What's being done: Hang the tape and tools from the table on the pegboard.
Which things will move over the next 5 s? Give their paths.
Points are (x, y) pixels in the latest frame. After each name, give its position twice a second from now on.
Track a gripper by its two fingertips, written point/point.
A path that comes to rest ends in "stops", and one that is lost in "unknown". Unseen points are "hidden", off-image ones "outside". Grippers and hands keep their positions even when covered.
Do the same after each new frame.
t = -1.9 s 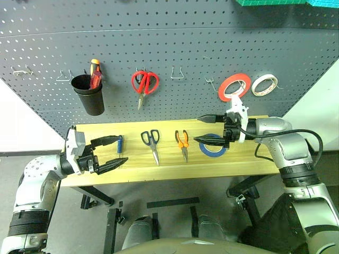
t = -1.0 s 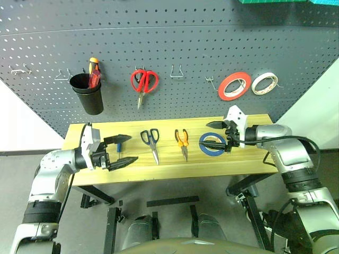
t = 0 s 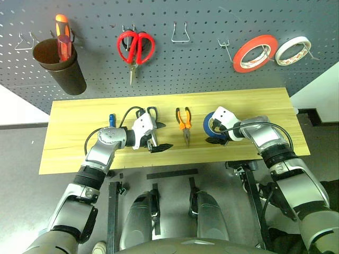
blue tape roll: (218, 124) (217, 123) (217, 111) (220, 85) (215, 77) (202, 77) (201, 80) (202, 77) (204, 67) (208, 60) (211, 57)
orange-handled pliers: (185, 125) (185, 125) (186, 126) (183, 133) (179, 137) (178, 137) (177, 138) (178, 137) (178, 131) (179, 127) (178, 125)
blue-handled scissors: (150, 125) (151, 125) (151, 126) (150, 133) (147, 138) (146, 139) (146, 141) (146, 139) (145, 133) (145, 128) (145, 126)
blue-handled screwdriver: (112, 132) (113, 132) (114, 133) (115, 140) (113, 144) (112, 145) (112, 147) (112, 146) (109, 141) (108, 137) (108, 135)
left gripper: (166, 125)/(173, 145) (169, 123)/(176, 144) (167, 120)/(173, 145) (156, 102)/(163, 129) (152, 91)/(162, 116) (150, 93)/(161, 117) (146, 105)/(158, 125) (140, 121)/(150, 138) (143, 122)/(153, 139) (138, 121)/(149, 137) (135, 119)/(147, 135)
right gripper: (212, 125)/(206, 140) (211, 131)/(209, 135) (212, 122)/(209, 126) (213, 98)/(210, 106) (207, 89)/(203, 93) (193, 91)/(189, 97) (200, 112)/(190, 127) (190, 117)/(179, 128) (187, 114)/(177, 122) (184, 119)/(175, 124) (181, 122)/(174, 126)

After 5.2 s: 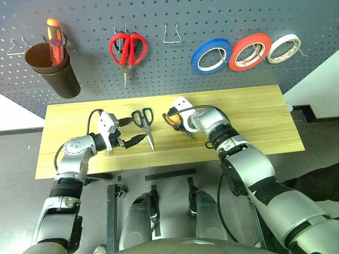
blue tape roll: (211, 57) (213, 62) (207, 71) (203, 78) (200, 82) (201, 84) (202, 84) (205, 83) (209, 76) (215, 65) (216, 63)
orange-handled pliers: (177, 124) (181, 94) (176, 54) (169, 16) (169, 24) (170, 41) (168, 64) (171, 62) (174, 55) (175, 41) (176, 39)
blue-handled scissors: (145, 125) (146, 128) (146, 134) (145, 138) (145, 141) (145, 141) (147, 141) (149, 140) (149, 136) (149, 129) (149, 128)
blue-handled screwdriver: (109, 134) (110, 136) (111, 141) (111, 144) (111, 147) (112, 148) (113, 147) (115, 146) (115, 142) (113, 135) (113, 133)
left gripper: (134, 119)/(146, 134) (130, 102)/(142, 121) (123, 80)/(137, 103) (119, 68)/(135, 91) (116, 72)/(133, 93) (114, 76)/(131, 97) (115, 86)/(132, 105) (124, 114)/(141, 126) (137, 128)/(153, 138) (144, 133)/(162, 135) (149, 133)/(153, 134)
right gripper: (180, 123)/(174, 127) (180, 97)/(175, 100) (176, 57)/(169, 60) (167, 14)/(158, 16) (167, 24)/(159, 26) (171, 36)/(161, 40) (184, 32)/(164, 42) (202, 72)/(187, 88) (199, 108)/(193, 127) (204, 106)/(199, 125) (207, 105)/(202, 124)

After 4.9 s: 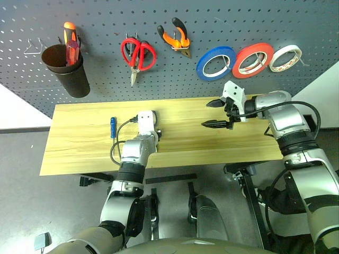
blue tape roll: (216, 63) (216, 63) (217, 63) (218, 65) (217, 68) (216, 72) (214, 73) (212, 73) (213, 74) (217, 72) (219, 67)
orange-handled pliers: (176, 39) (177, 39) (177, 38) (178, 40) (179, 44) (180, 49) (178, 50) (175, 51) (177, 52) (180, 50) (180, 43)
blue-handled scissors: (149, 128) (146, 124) (143, 119) (143, 109) (142, 98) (141, 86) (136, 76) (140, 75) (145, 75) (144, 72) (143, 67)
left gripper: (149, 133)/(155, 134) (145, 130)/(148, 131) (139, 126)/(143, 128) (137, 119)/(141, 121) (136, 109)/(140, 111) (134, 98)/(139, 102) (132, 88)/(136, 91) (114, 76)/(131, 83) (103, 115)/(118, 117) (97, 124)/(113, 125) (105, 130)/(117, 130)
right gripper: (206, 105)/(201, 124) (206, 101)/(202, 120) (204, 95)/(203, 115) (205, 86)/(204, 108) (206, 78)/(205, 100) (208, 69)/(205, 91) (210, 67)/(205, 89) (210, 80)/(204, 102) (193, 97)/(190, 116) (173, 106)/(168, 125) (171, 107)/(165, 125)

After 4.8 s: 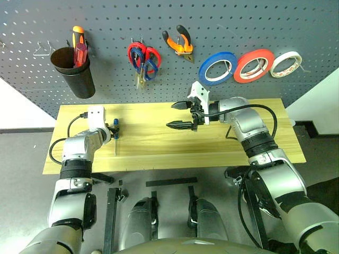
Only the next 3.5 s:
blue tape roll: (218, 68) (220, 66) (219, 66) (217, 71) (214, 77) (211, 80) stops
orange-handled pliers: (180, 44) (181, 41) (180, 41) (179, 48) (179, 55) (176, 59) (173, 59) (173, 60)
blue-handled scissors: (142, 67) (145, 66) (143, 66) (144, 71) (145, 76) (142, 79) stops
blue-handled screwdriver: (116, 135) (113, 134) (119, 122) (96, 83) (72, 45) (63, 31) (71, 65) (75, 81)
left gripper: (102, 129)/(119, 129) (110, 131)/(115, 131) (119, 119)/(123, 120) (94, 78)/(99, 79) (69, 37)/(75, 38) (60, 24)/(67, 25) (56, 24)/(74, 30) (88, 63)/(102, 77)
right gripper: (171, 106)/(166, 125) (170, 107)/(165, 125) (185, 90)/(182, 110) (192, 73)/(188, 94) (199, 56)/(195, 78) (203, 47)/(199, 69) (205, 49)/(200, 71) (209, 66)/(204, 86)

